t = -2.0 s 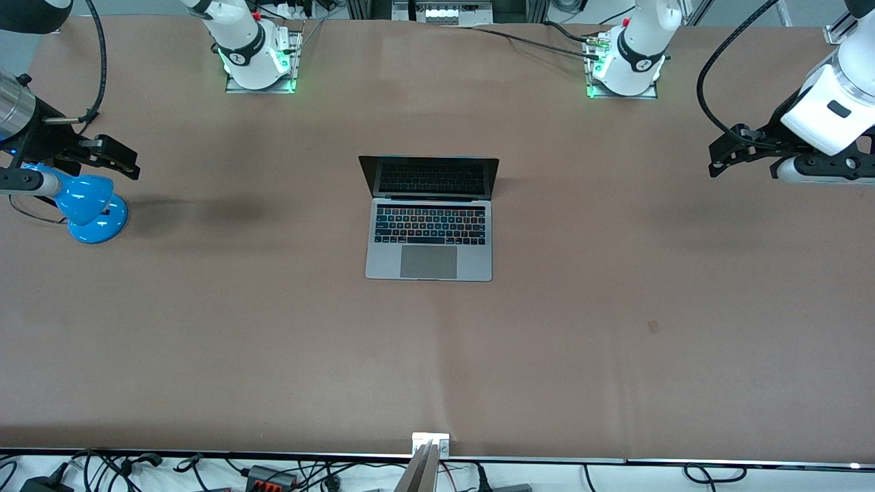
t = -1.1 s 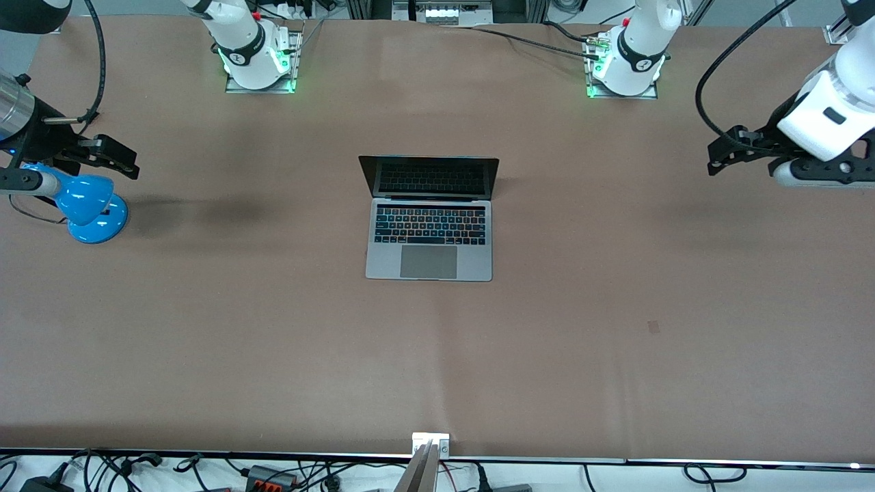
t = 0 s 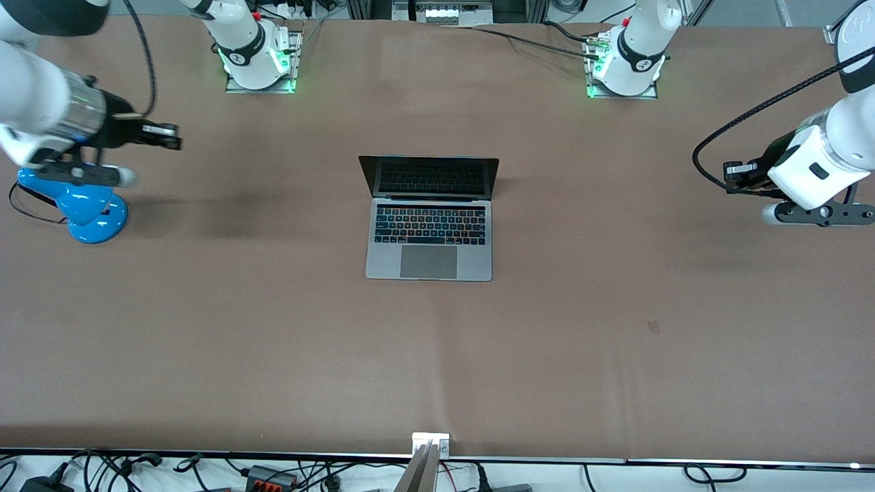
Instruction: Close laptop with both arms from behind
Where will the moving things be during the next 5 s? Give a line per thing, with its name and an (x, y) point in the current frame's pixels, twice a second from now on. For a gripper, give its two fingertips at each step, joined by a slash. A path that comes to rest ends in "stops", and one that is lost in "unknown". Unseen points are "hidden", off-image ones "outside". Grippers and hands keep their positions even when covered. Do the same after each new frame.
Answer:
silver laptop: (429, 219) (429, 219) (429, 219) (429, 219) (429, 219) (429, 219) (429, 222) (429, 228) (429, 235) stops
robot's left gripper: (729, 189)/(730, 189) (710, 177)/(711, 177) (654, 140)/(655, 140) (563, 129)/(564, 129) (517, 140)/(517, 140) (493, 155)/(494, 156) (480, 170)/(481, 171) (474, 184)/(475, 185) (480, 199)/(481, 199) (478, 213)/(478, 213) (480, 232)/(481, 232)
robot's right gripper: (171, 145)/(179, 145) (267, 156)/(267, 156) (301, 132)/(301, 132) (330, 128)/(331, 128) (343, 125)/(343, 125) (358, 137)/(358, 137) (364, 149)/(365, 149) (373, 164)/(374, 164) (381, 180)/(381, 180) (379, 191)/(379, 191) (380, 207)/(380, 207)

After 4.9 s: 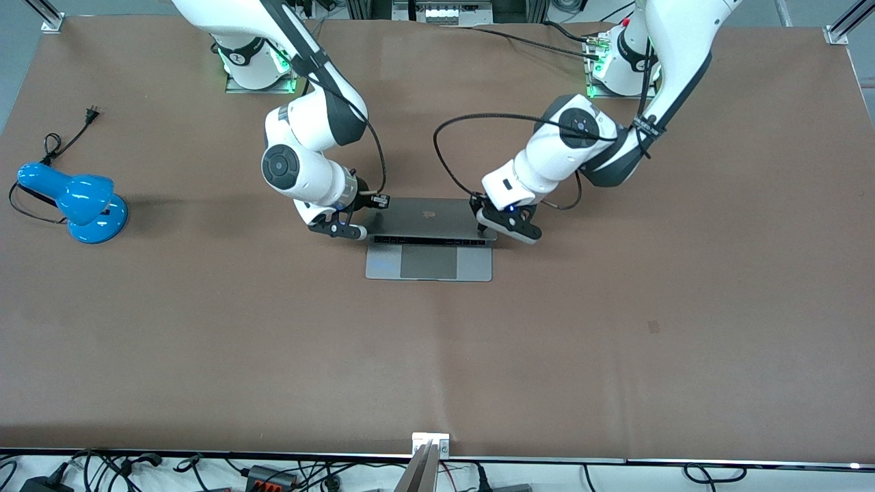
robot's left gripper: (479, 226)/(479, 227) (483, 249)/(483, 249) (476, 268)/(476, 268) (476, 275)/(476, 275) (475, 273)/(476, 274) (476, 275)/(476, 275) (503, 244)/(503, 244) (570, 212)/(585, 215) (630, 214)/(680, 225) (684, 202)/(739, 212) (740, 197)/(798, 198)
robot's right gripper: (379, 205)/(379, 205) (383, 215)/(383, 215) (385, 224)/(385, 224) (385, 225)/(385, 225) (385, 225)/(385, 225) (385, 225)/(385, 225) (385, 225)/(385, 225) (352, 232)/(352, 232) (284, 199)/(284, 199) (206, 175)/(206, 175) (150, 167)/(150, 167)

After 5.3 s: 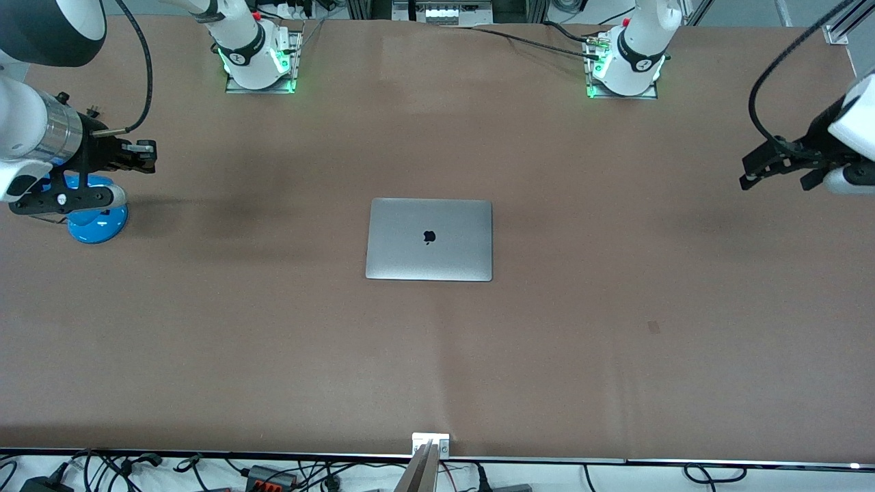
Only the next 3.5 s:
robot's left gripper: (743, 185)/(799, 186) (735, 175)/(791, 176) stops
robot's right gripper: (150, 168)/(152, 167) (121, 169)/(155, 167) (84, 176)/(140, 172) (60, 168)/(118, 165) stops

